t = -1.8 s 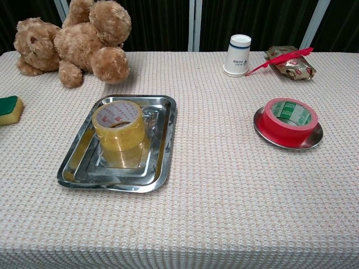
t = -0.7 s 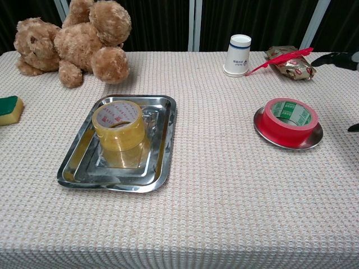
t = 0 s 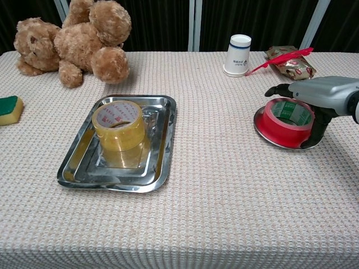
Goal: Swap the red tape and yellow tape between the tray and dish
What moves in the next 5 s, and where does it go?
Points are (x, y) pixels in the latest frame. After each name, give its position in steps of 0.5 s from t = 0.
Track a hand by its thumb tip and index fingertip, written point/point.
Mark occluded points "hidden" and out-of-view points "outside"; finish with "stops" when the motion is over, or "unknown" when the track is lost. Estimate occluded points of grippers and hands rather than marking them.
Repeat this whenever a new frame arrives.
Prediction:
red tape roll: (287, 122) (286, 122) (255, 118) (226, 127) (209, 154) stops
yellow tape roll: (119, 126) (119, 126) (119, 126) (119, 126) (119, 126) (119, 126) (119, 126) (119, 126) (119, 126) (121, 123) (137, 90)
left robot hand: outside outside outside outside outside outside (44, 110)/(74, 48) (102, 140)/(144, 80) (105, 145)/(147, 97) (110, 142)/(147, 103) (129, 109)/(161, 72)
right robot hand: (301, 147)/(265, 95) (296, 144)/(264, 100) (268, 142)/(230, 95) (242, 153)/(197, 104) (230, 176)/(180, 127) (278, 140)/(233, 76) (335, 96)/(301, 22) outside outside outside outside

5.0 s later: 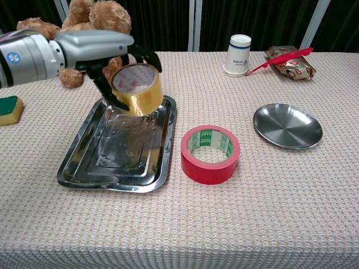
red tape roll: (210, 155) (210, 155) (210, 155) (210, 155) (210, 155) (210, 155) (210, 155) (209, 155) (207, 153) (179, 140) (136, 124)
yellow tape roll: (137, 90) (185, 82) (197, 93) (206, 102) stops
left robot hand: (129, 109)/(161, 72) (177, 101)/(208, 66) (179, 104)/(214, 62) (175, 115)/(220, 65) (160, 150)/(226, 99) (168, 164)/(238, 126) (175, 166)/(247, 136) (179, 168)/(246, 144) (181, 167)/(240, 145) (156, 156)/(212, 129) (114, 139)/(165, 106)

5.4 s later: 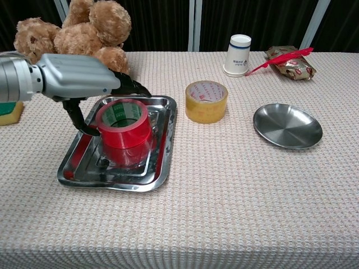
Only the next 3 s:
yellow tape roll: (206, 102) (206, 102) (206, 102) (206, 102) (211, 96) (232, 92) (289, 108)
left robot hand: (99, 134)/(151, 96) (42, 106)/(77, 44) outside outside outside outside outside
right robot hand: outside outside (270, 97)/(237, 40) (222, 115)/(189, 70) (218, 115)/(188, 77) (238, 107)/(211, 74) (297, 125)/(268, 89)

